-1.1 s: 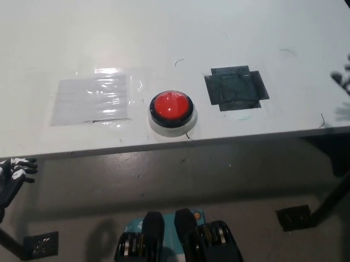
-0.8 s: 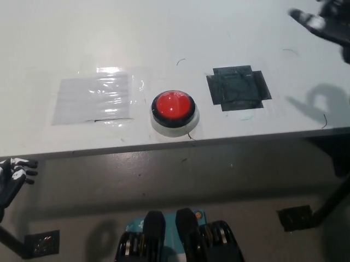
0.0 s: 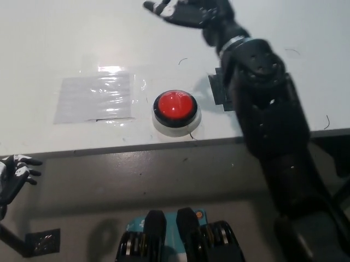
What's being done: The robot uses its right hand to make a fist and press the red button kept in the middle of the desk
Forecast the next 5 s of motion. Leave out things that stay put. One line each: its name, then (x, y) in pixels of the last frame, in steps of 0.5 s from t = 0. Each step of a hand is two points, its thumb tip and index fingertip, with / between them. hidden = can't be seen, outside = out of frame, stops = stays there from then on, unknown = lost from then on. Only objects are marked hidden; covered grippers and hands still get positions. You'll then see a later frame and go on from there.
left robot hand: (25, 167)/(42, 163) (26, 160)/(44, 157) (25, 151)/(43, 147) (25, 151)/(42, 147) (25, 152)/(43, 148) (26, 153)/(44, 150) (25, 156)/(43, 152) (24, 159)/(42, 157) stops
right robot hand: (144, 4)/(156, 7) (131, 54)/(142, 60) (149, 87)/(164, 79) (153, 91)/(169, 86) (155, 93)/(168, 83) (156, 87)/(169, 77) (167, 54)/(180, 42) (212, 25)/(223, 13) (271, 49)/(284, 32) (320, 91)/(339, 75) (336, 120)/(349, 106)

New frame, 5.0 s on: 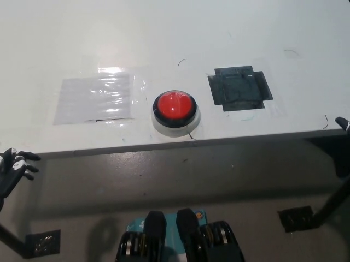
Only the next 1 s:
right robot hand: (336, 120)/(349, 106) (342, 122)/(349, 111) (346, 120)/(349, 110)

